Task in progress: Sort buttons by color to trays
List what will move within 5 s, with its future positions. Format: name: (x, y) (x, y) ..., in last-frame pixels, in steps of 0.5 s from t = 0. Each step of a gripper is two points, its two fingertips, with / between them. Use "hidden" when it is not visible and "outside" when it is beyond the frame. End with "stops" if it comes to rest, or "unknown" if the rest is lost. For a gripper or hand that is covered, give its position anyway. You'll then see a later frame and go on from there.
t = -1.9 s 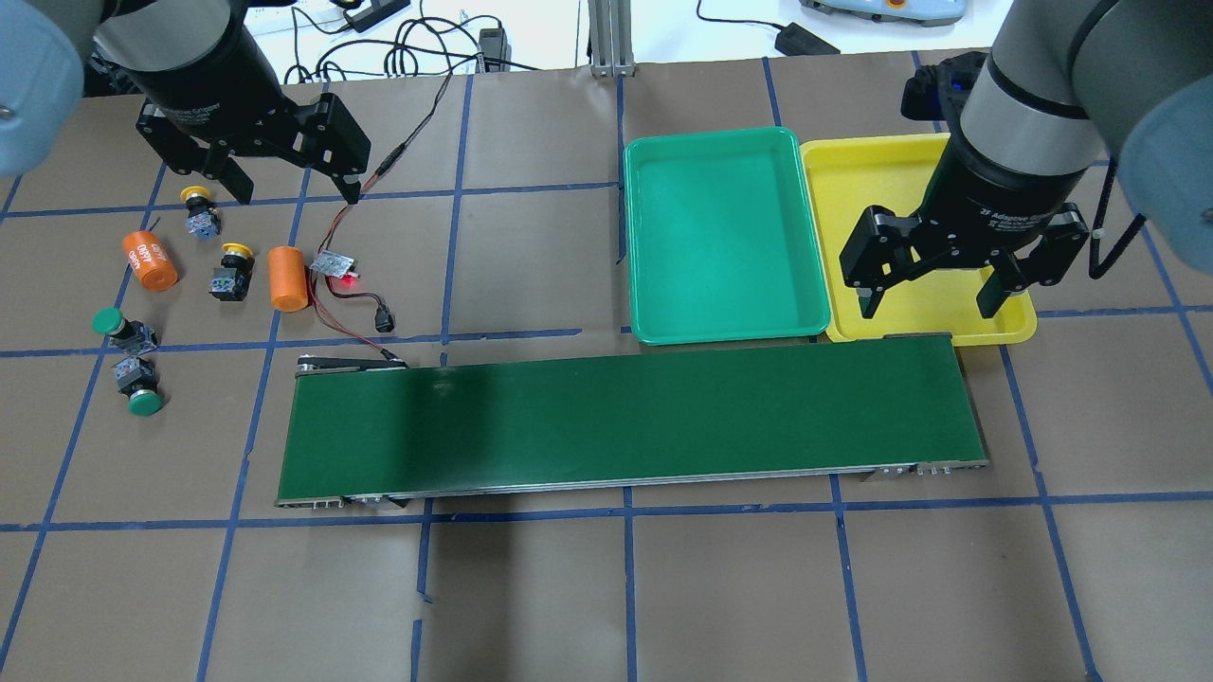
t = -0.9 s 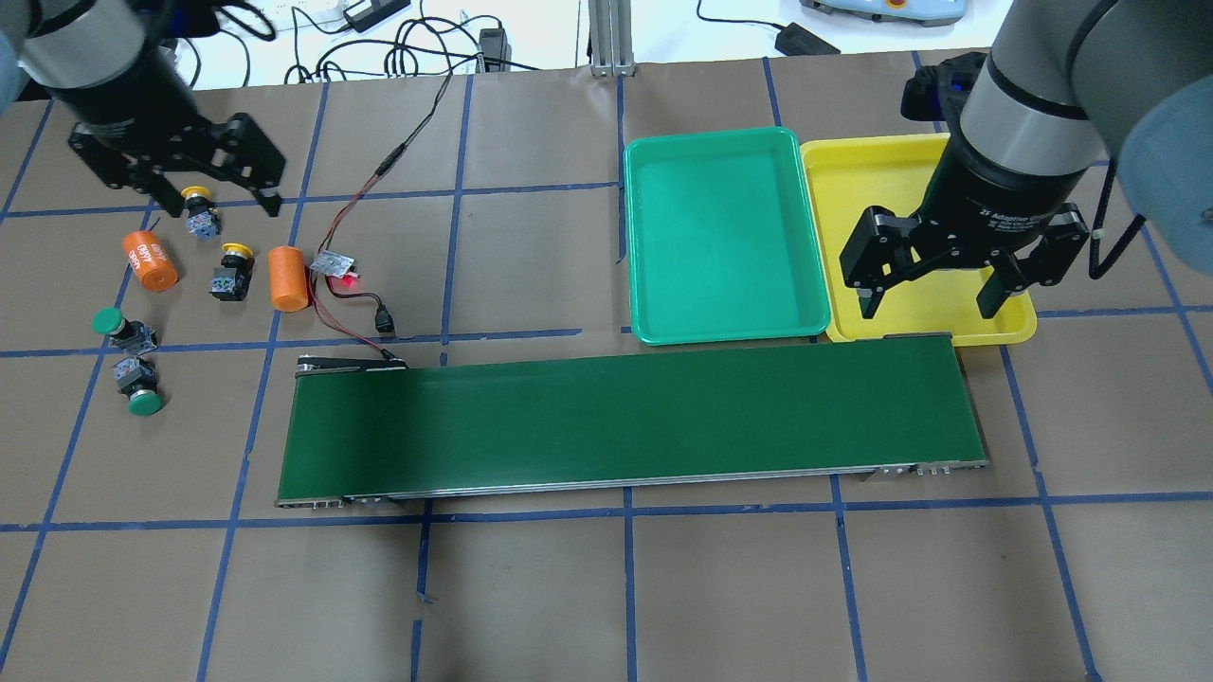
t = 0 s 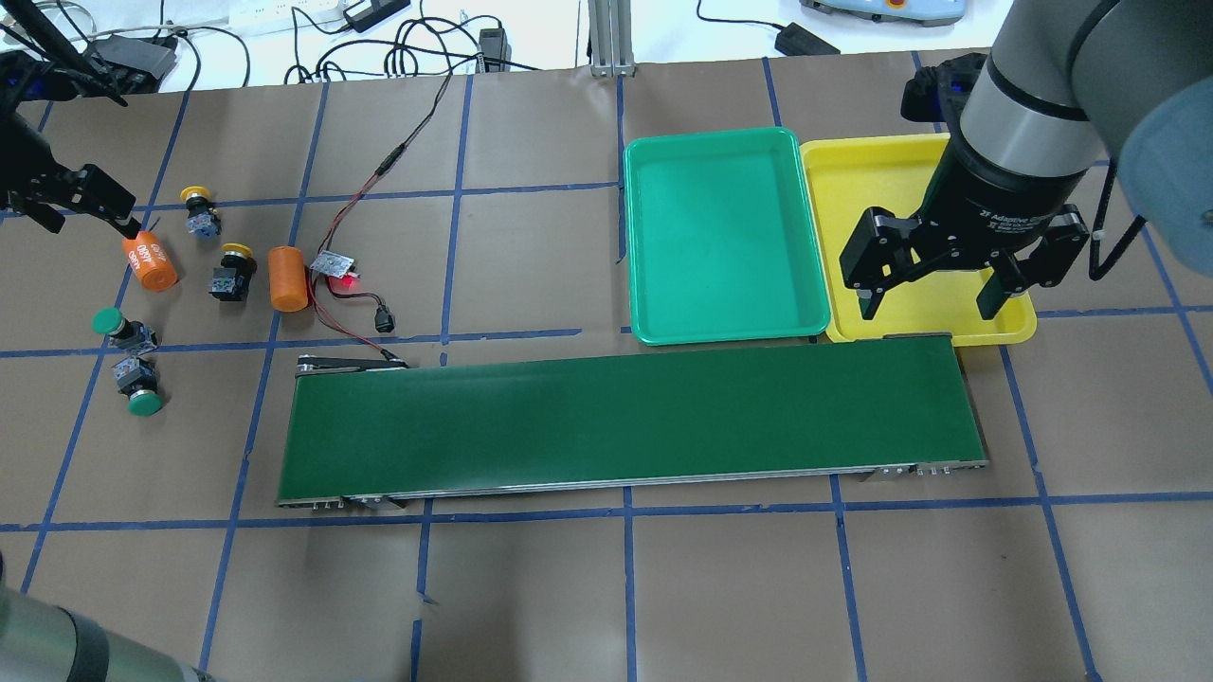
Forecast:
orange cylinder marked 4680: (150, 260) (150, 260) (150, 260) (149, 260) (142, 265) (150, 250) (217, 231) (302, 276) (331, 360) (354, 410) (368, 433)
robot's left gripper: (64, 228)/(135, 233) (75, 212)/(143, 212) (105, 237)/(168, 228) (107, 268)/(168, 255) (122, 266)/(164, 257) (134, 251)/(166, 242) (196, 230)/(229, 215) (293, 294)/(325, 271) (314, 381)/(344, 352) (340, 436)/(367, 406) (334, 438)/(370, 398)
robot's right gripper: (869, 310)/(978, 310) (869, 315)/(976, 315) (866, 344)/(973, 345) (866, 349)/(973, 349) (867, 351)/(973, 351) (866, 364)/(972, 364) stops

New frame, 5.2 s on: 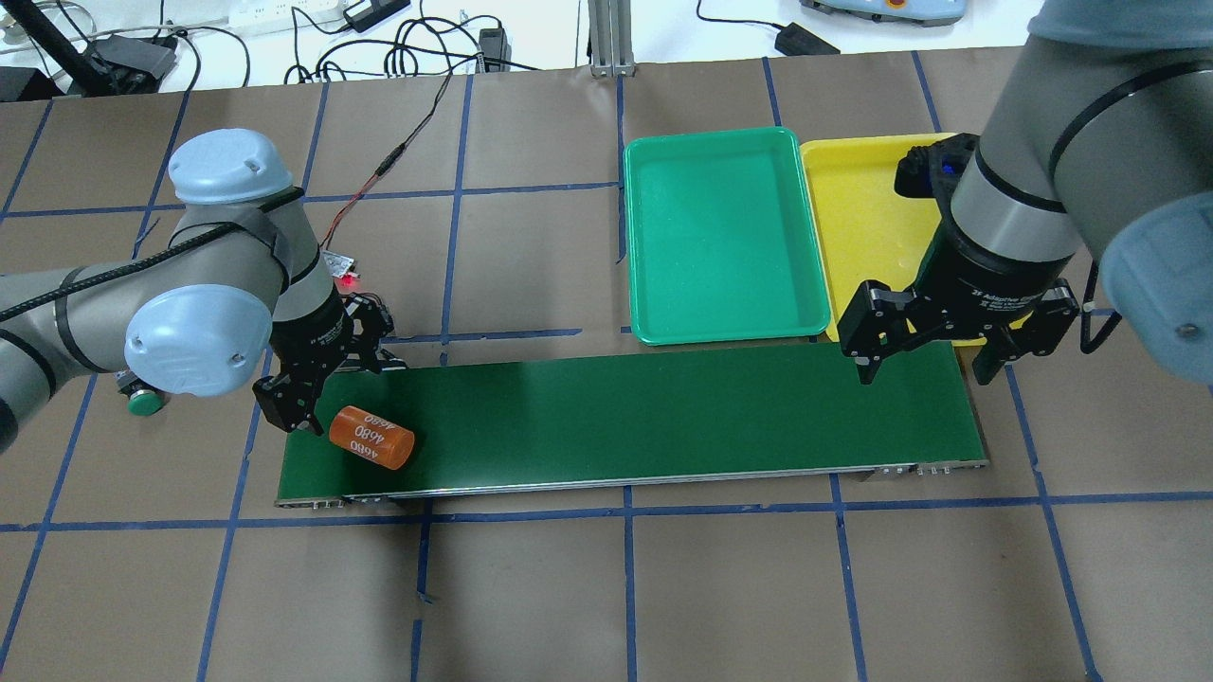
orange cylinder marked 4680: (372, 438) (398, 418) (424, 402) (435, 409) (444, 418) (461, 414) (477, 414) (493, 412) (508, 411) (523, 411) (538, 411)
plain orange cylinder: hidden (288, 278) (288, 278) (287, 279) (281, 277) (286, 295) (304, 355) (333, 404) (370, 426) (387, 418) (407, 410)
robot's left gripper: (320, 427)/(370, 374) (242, 324)/(312, 283) (226, 259)/(294, 247) (253, 271)/(310, 267) (271, 278)/(304, 275) (269, 277)/(304, 266) (279, 360)/(312, 336) (319, 424)/(346, 392) (341, 436)/(374, 397) (231, 382)/(299, 333) (80, 372)/(154, 340)

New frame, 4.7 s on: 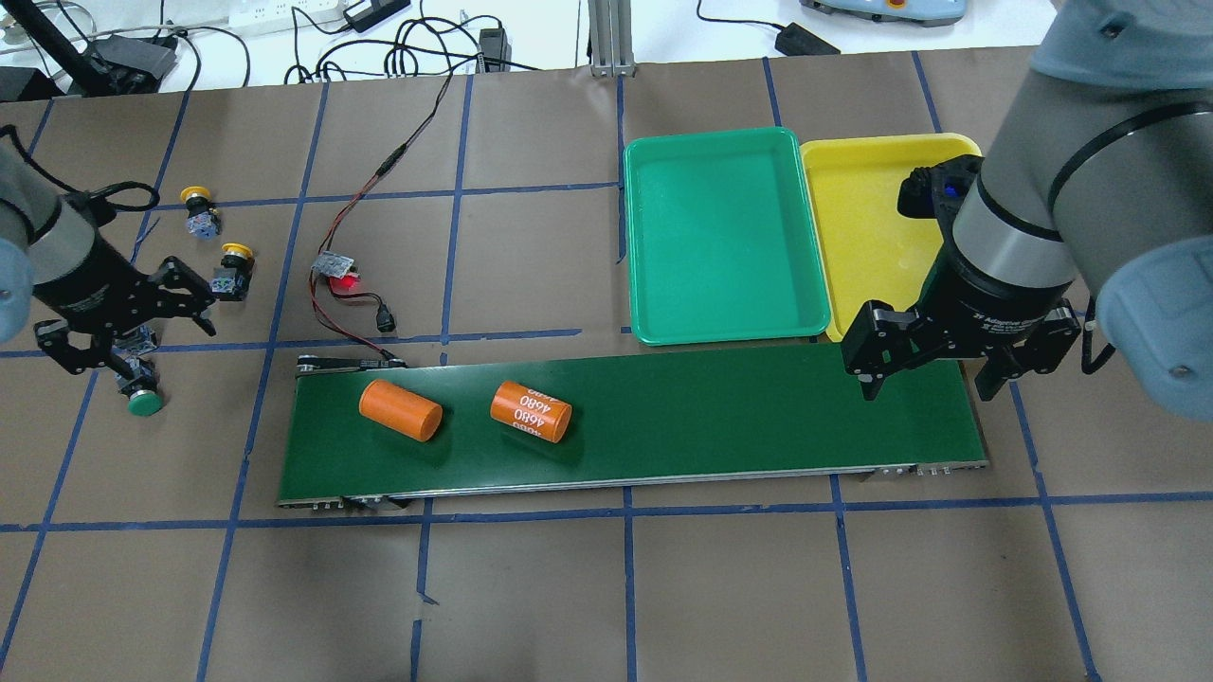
orange cylinder marked 4680: (531, 411) (545, 410) (560, 410) (575, 409) (590, 407) (605, 406) (619, 405) (634, 405) (649, 405) (665, 405) (682, 404)
plain orange cylinder: (400, 409) (413, 411) (426, 412) (440, 412) (455, 411) (471, 410) (485, 409) (500, 408) (515, 407) (529, 408) (544, 409)
green push button: (138, 386) (138, 386) (138, 386) (159, 383) (210, 375) (261, 367) (354, 374) (379, 405) (374, 427) (391, 427) (409, 425)
robot's left gripper: (140, 372)/(214, 332) (66, 376)/(137, 349) (88, 388)/(154, 364) (113, 393)/(161, 375) (129, 375)/(159, 363) (206, 360)/(238, 346) (341, 365)/(374, 363) (377, 389)/(410, 393) (362, 415)/(395, 417) (299, 358)/(370, 362) (144, 282)/(214, 286)

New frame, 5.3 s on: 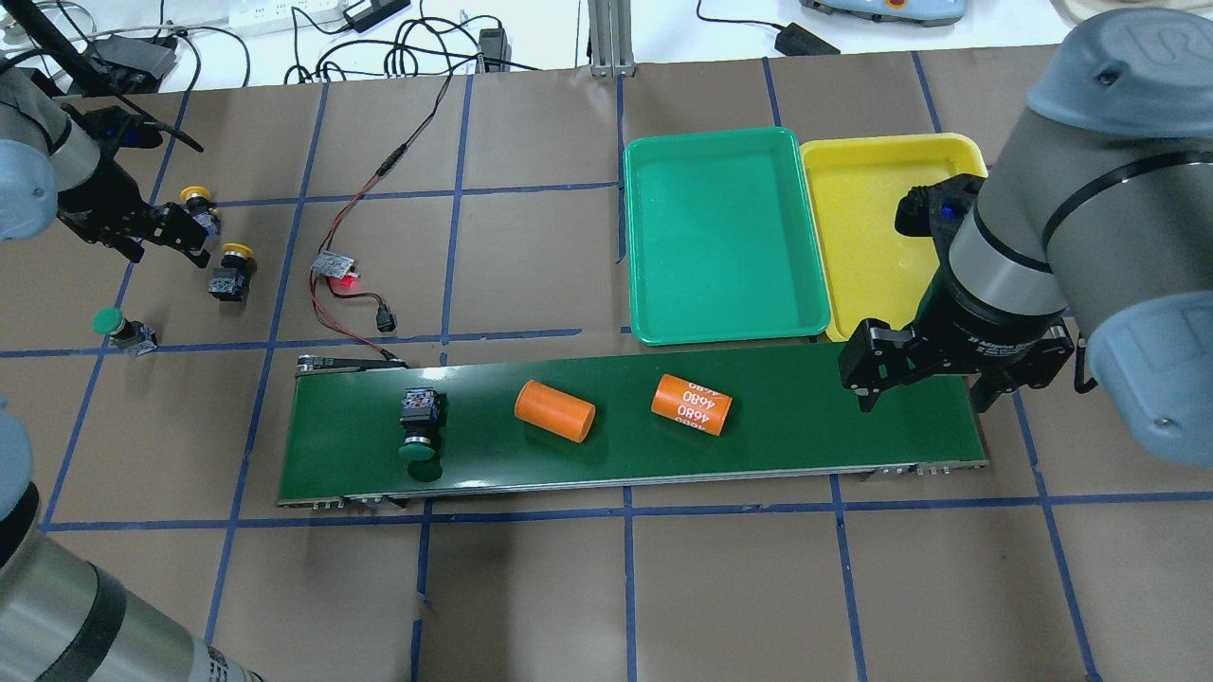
orange cylinder marked 4680: (692, 404) (708, 404) (724, 402) (739, 401) (753, 400) (769, 399) (786, 398) (802, 398) (817, 397) (832, 396) (849, 395)
plain orange cylinder: (553, 409) (570, 409) (586, 409) (602, 407) (615, 407) (631, 406) (648, 405) (662, 405) (678, 404) (694, 403) (710, 402)
green push button: (421, 424) (436, 423) (451, 422) (466, 421) (480, 420) (496, 420) (511, 419) (525, 418) (541, 417) (557, 416) (573, 415)
yellow push button: (231, 273) (231, 273) (231, 273) (235, 281) (274, 327) (337, 367) (399, 408) (419, 409) (434, 408) (449, 407) (465, 406)
robot's left gripper: (141, 258)/(202, 262) (195, 279)/(249, 282) (221, 285)/(255, 287) (228, 292)/(254, 291) (281, 354)/(312, 350) (365, 419)/(396, 414) (352, 398)/(414, 390) (214, 291)/(288, 278) (103, 254)/(166, 250) (87, 306)/(145, 300) (104, 334)/(159, 328)

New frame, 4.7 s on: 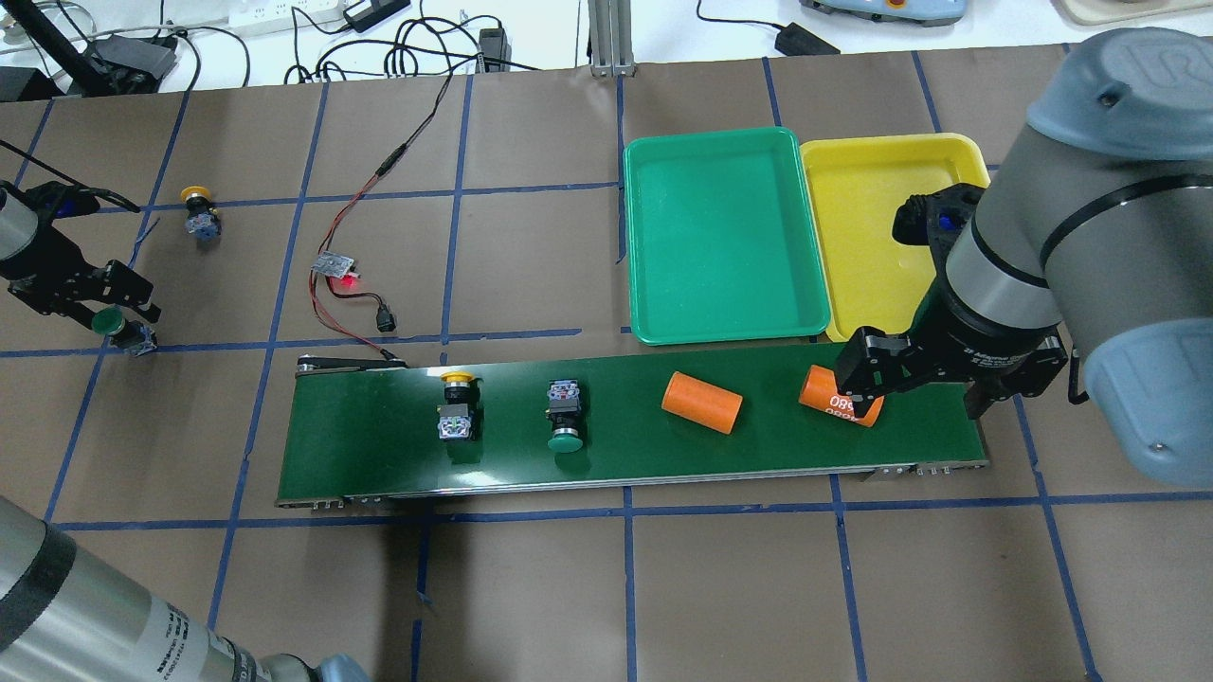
orange cylinder marked 4680: (840, 396) (858, 394) (876, 394) (894, 394) (912, 394) (928, 392) (944, 390) (975, 397) (1030, 420) (1063, 449) (1067, 447)
plain orange cylinder: (701, 402) (718, 402) (735, 400) (751, 399) (768, 398) (785, 397) (803, 396) (819, 398) (833, 402) (848, 402) (867, 402)
green push button: (565, 415) (581, 415) (597, 414) (614, 412) (630, 411) (646, 410) (663, 410) (679, 409) (696, 408) (712, 407) (729, 406)
yellow push button: (457, 407) (473, 406) (489, 404) (506, 403) (522, 401) (537, 401) (553, 400) (569, 399) (586, 398) (600, 398) (617, 397)
green push button: (123, 332) (128, 333) (181, 346) (243, 360) (294, 375) (319, 389) (343, 403) (365, 411) (381, 411) (397, 411) (414, 410)
robot's left gripper: (99, 325)/(156, 318) (107, 333)/(151, 329) (113, 323)/(138, 321) (196, 317)/(225, 313) (295, 384)/(326, 383) (327, 403)/(357, 405) (338, 411)/(367, 413) (357, 392)/(418, 394) (371, 369)/(437, 367) (247, 259)/(320, 256) (137, 209)/(202, 207)
robot's right gripper: (862, 406)/(964, 408) (862, 405)/(964, 407) (862, 399)/(964, 400) (862, 398)/(964, 399) (862, 399)/(964, 401) (862, 388)/(965, 392) (843, 366)/(942, 370) (770, 355)/(857, 355) (727, 374)/(808, 375) (702, 383)/(779, 385) (689, 390)/(762, 389)

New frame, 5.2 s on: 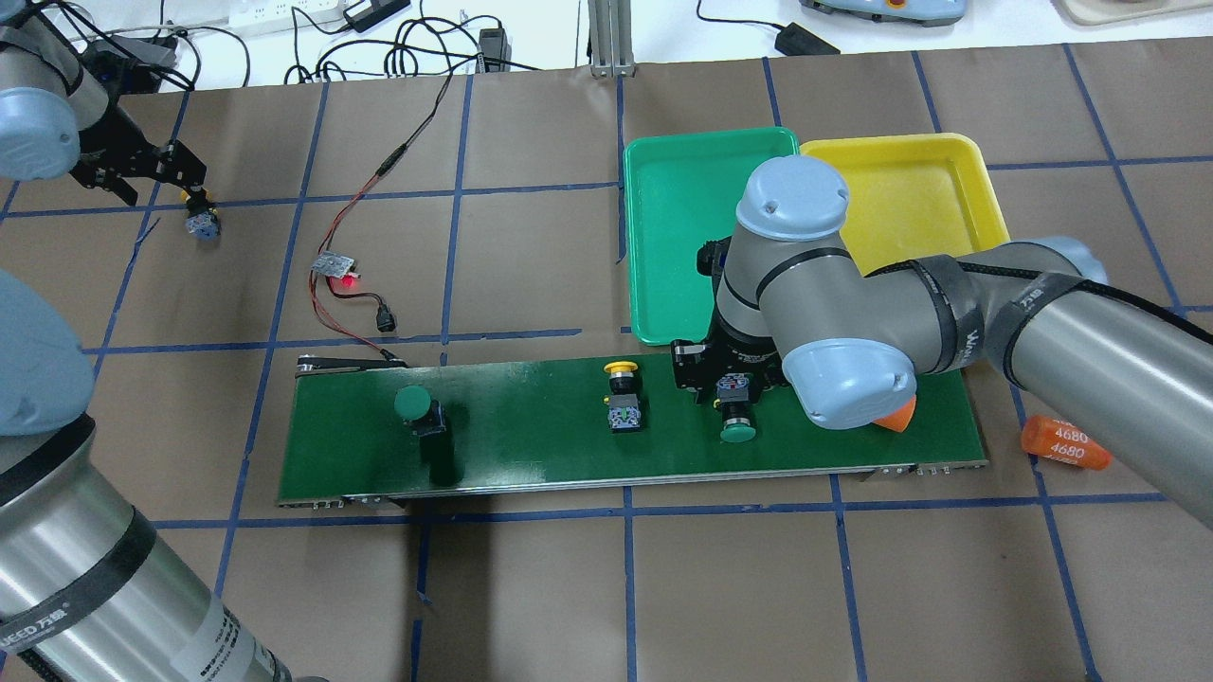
plain orange cylinder: (874, 402) (890, 401) (907, 400) (923, 399) (940, 397) (957, 396) (981, 397) (1010, 391) (1023, 382) stops
green push button: (735, 405) (741, 330) (747, 254) (739, 235) (724, 261) stops
yellow push button: (624, 396) (639, 395) (655, 394) (671, 393) (688, 392) (704, 390) (719, 389) (734, 388) (750, 371) (768, 338) (786, 305)
green push button: (421, 409) (436, 408) (452, 408) (469, 407) (486, 405) (503, 405) (518, 405) (533, 404) (548, 403) (563, 402) (579, 400)
yellow push button: (199, 212) (199, 213) (199, 214) (203, 217) (250, 250) (349, 337) (396, 389) (423, 407) (438, 403) (453, 403) (468, 402)
robot's left gripper: (137, 202)/(200, 200) (167, 215)/(225, 212) (188, 229)/(225, 227) (184, 221)/(212, 219) (244, 263)/(276, 259) (350, 355)/(385, 351) (389, 413)/(424, 410) (373, 399)/(443, 392) (305, 309)/(394, 303) (269, 269)/(365, 266) (256, 249)/(355, 251)
robot's right gripper: (696, 393)/(760, 392) (718, 369)/(750, 369) (727, 245)/(761, 245) (727, 212)/(758, 212) (713, 215)/(780, 215) (733, 231)/(812, 232) (740, 321)/(819, 322) (721, 345)/(798, 346) (715, 368)/(789, 370) (736, 388)/(773, 389) (751, 333)/(783, 335)

